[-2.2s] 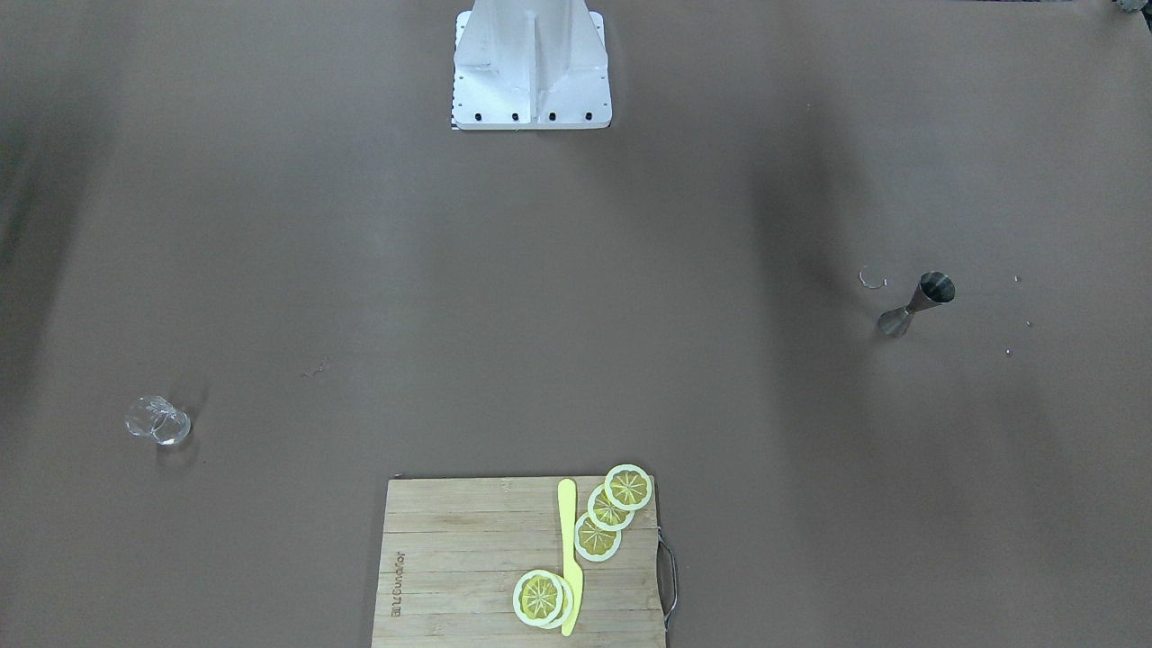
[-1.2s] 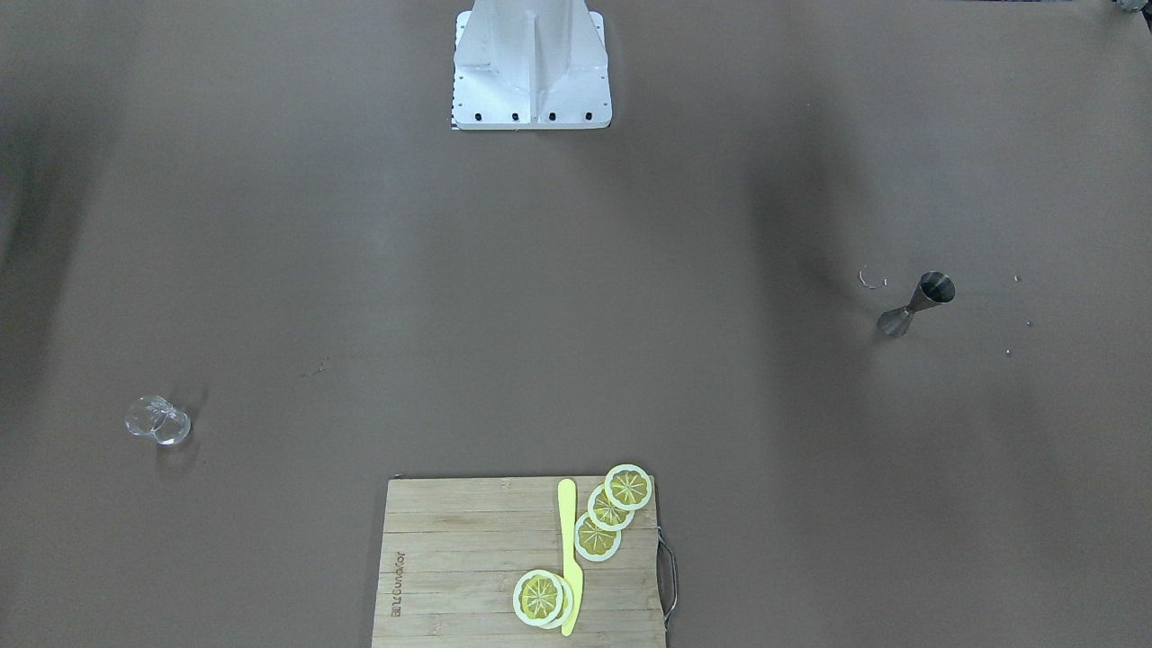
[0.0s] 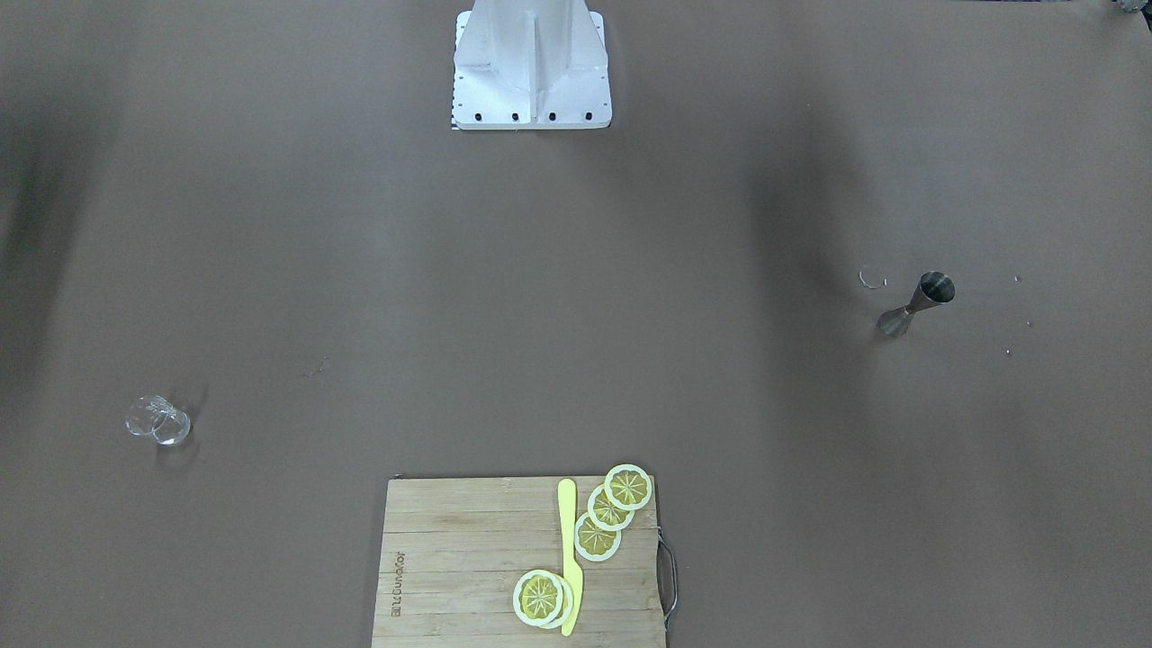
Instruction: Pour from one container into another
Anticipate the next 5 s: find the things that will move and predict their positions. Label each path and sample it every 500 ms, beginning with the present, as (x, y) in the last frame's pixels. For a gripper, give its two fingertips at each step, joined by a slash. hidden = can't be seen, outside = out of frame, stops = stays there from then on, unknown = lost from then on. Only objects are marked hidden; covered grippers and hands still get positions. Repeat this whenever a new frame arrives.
robot's left gripper: outside outside outside outside outside outside outside/(1094, 212) (1124, 225)/(1047, 227) (1068, 235)/(999, 238) (1026, 235)/(961, 238) (994, 242)/(935, 243)
robot's right gripper: outside outside outside outside outside (9, 370)/outside (66, 375)/(36, 449) (84, 368)/(61, 441) (89, 345)/(72, 417) (93, 335)/(73, 407) (95, 339)/(65, 408)

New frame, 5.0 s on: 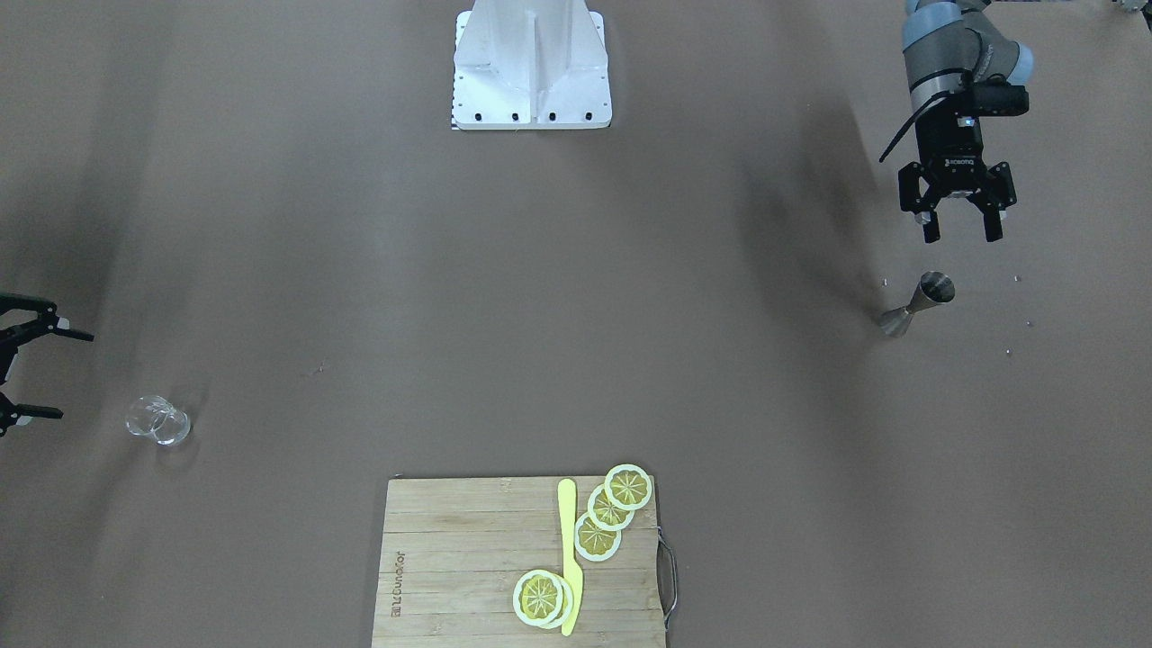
robot's left gripper: (995, 242)/(936, 243) (971, 248)/(911, 249) (948, 262)/(889, 264) (946, 265)/(887, 267) (953, 271)/(894, 274) (951, 300)/(892, 306) (952, 308)/(894, 314) (949, 312)/(892, 319) (946, 315)/(889, 322) (946, 316)/(891, 323) (926, 328)/(909, 330)
robot's right gripper: (95, 338)/(66, 407) (92, 362)/(50, 425) (87, 390)/(32, 443) (89, 404)/(30, 447) (100, 401)/(43, 444) (92, 379)/(38, 433) (78, 370)/(24, 433) (91, 385)/(40, 452) (129, 383)/(89, 451) (141, 379)/(107, 446) (142, 388)/(109, 455)

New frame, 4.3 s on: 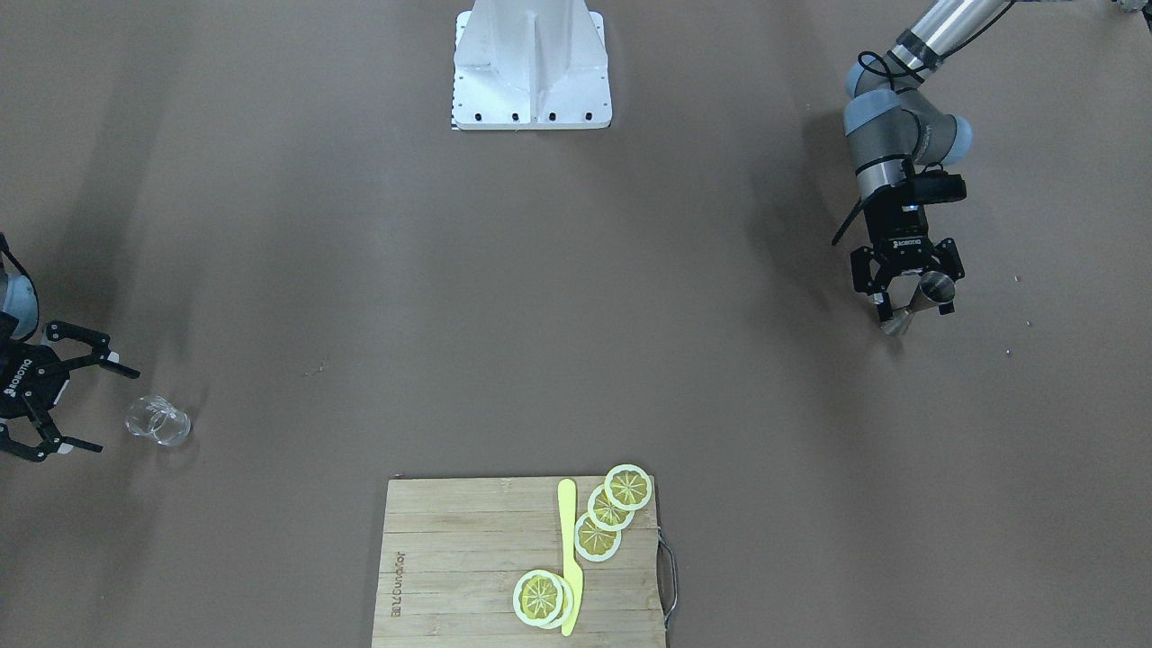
steel jigger: (916, 304) (916, 303) (916, 303) (918, 307) (921, 312) (873, 375) (816, 447) (743, 486) (644, 468) (545, 449) (463, 432)
small clear glass cup: (158, 421) (158, 421) (158, 421) (158, 421) (158, 421) (158, 421) (158, 421) (153, 424) (137, 430) (121, 437) (112, 458)
robot's left gripper: (946, 315)/(889, 322) (937, 323)/(899, 328) (923, 328)/(910, 329) (925, 328)/(911, 330) (931, 338)/(914, 340) (906, 402)/(885, 402) (846, 492)/(823, 490) (747, 547)/(724, 542) (648, 521)/(628, 516) (562, 483)/(544, 477) (479, 468)/(462, 463)
robot's right gripper: (140, 378)/(105, 444) (141, 386)/(108, 452) (147, 389)/(117, 457) (155, 383)/(131, 450) (160, 381)/(137, 447) (163, 387)/(142, 449) (168, 392)/(147, 451) (172, 395)/(155, 447) (170, 402)/(158, 440) (141, 414)/(126, 456) (125, 454)/(98, 500)

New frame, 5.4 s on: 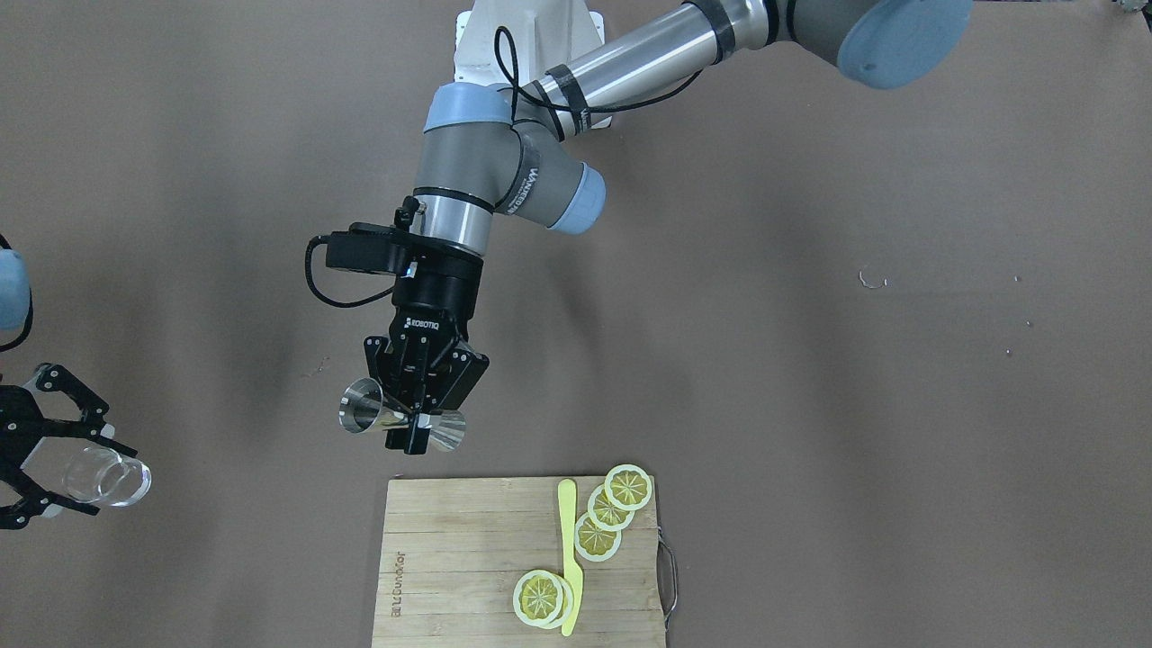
steel jigger: (401, 419) (400, 422) (398, 425) (395, 424) (393, 423) (389, 420) (383, 414) (377, 408) stops
small clear glass cup: (106, 477) (111, 429) (116, 383) (122, 370) (129, 358) (140, 356) (155, 360) (170, 365) (189, 370) (211, 376) (234, 382)
robot's left gripper: (418, 456)/(402, 451) (409, 458)/(395, 454) (412, 461)/(398, 456) (408, 464)/(394, 459) (407, 463)/(394, 459) (399, 453)/(384, 449) (384, 442)/(368, 438) stops
robot's right gripper: (134, 455)/(101, 504) (152, 410)/(118, 461) (144, 364)/(106, 416) (128, 357)/(87, 408) (156, 340)/(116, 391) (154, 335)/(110, 386) (169, 362)/(119, 413) (200, 360)/(156, 410) (214, 352)/(175, 401) (247, 375)/(211, 427) (260, 375)/(225, 427)

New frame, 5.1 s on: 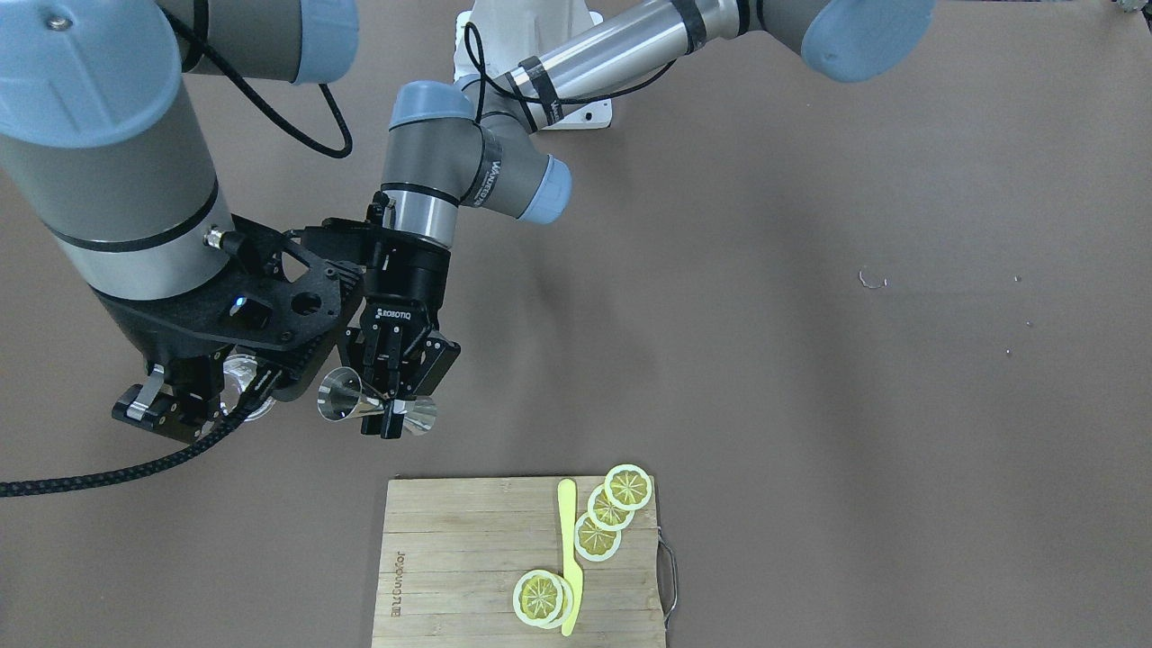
small clear glass cup: (239, 383) (256, 375) (266, 371) (265, 376) (265, 381) (265, 382) (266, 382) (266, 382) (263, 383) stops
robot's right gripper: (261, 373)/(226, 424) (277, 359)/(246, 409) (280, 357)/(251, 407) (280, 366)/(253, 416) (286, 364)/(260, 414) (286, 368)/(262, 418) (290, 367)/(267, 418) (288, 360)/(267, 411) (288, 361)/(270, 412) (281, 362)/(264, 413) (278, 364)/(262, 416)

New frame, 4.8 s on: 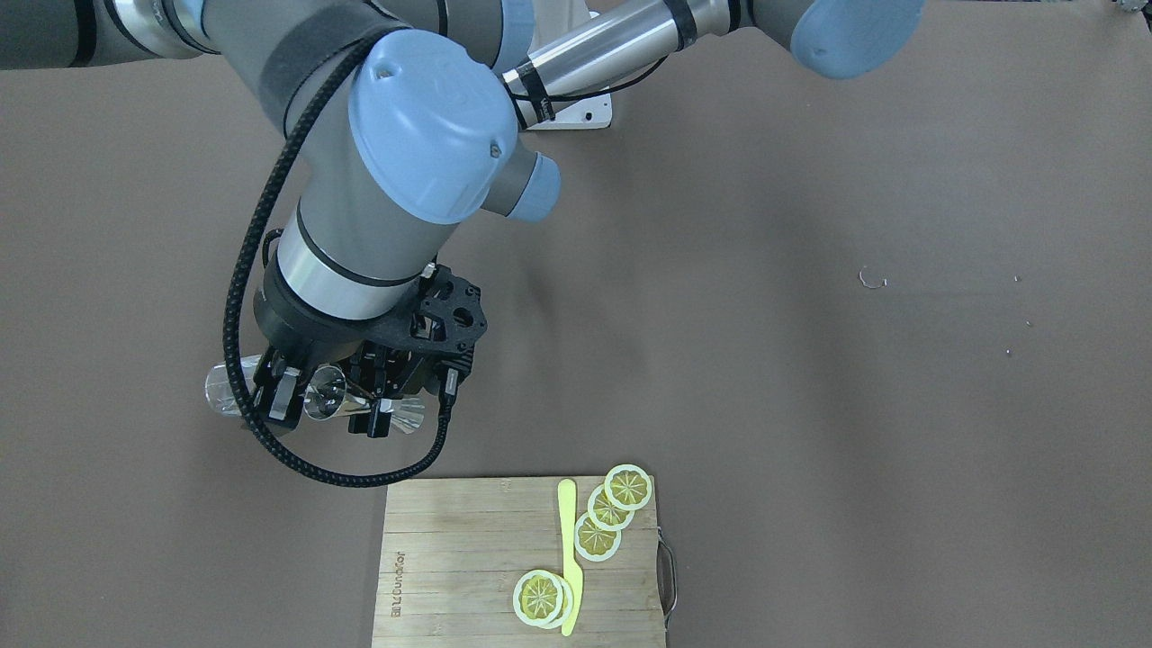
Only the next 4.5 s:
steel jigger: (362, 403) (362, 403) (362, 403) (362, 403) (362, 403) (370, 404) (379, 404) (389, 405) (467, 411) (547, 418)
small clear glass cup: (257, 385) (259, 386) (261, 387) (258, 385) (256, 384) (214, 383) (166, 382) (117, 382) (70, 404) (31, 427)
robot's left gripper: (377, 438)/(361, 435) (377, 438)/(361, 434) (377, 438)/(361, 434) (377, 438)/(362, 434) (377, 438)/(362, 434) (378, 438)/(363, 435) (379, 438)/(364, 435) (393, 438)/(378, 435) (471, 438)/(454, 434) (571, 454)/(552, 450)
robot's right gripper: (277, 364)/(261, 416) (278, 366)/(263, 417) (280, 366)/(264, 418) (280, 363)/(265, 415) (278, 360)/(263, 411) (270, 368)/(253, 420) (231, 362)/(206, 416) (161, 360)/(128, 414) (86, 373)/(43, 426) (66, 411)/(16, 455)

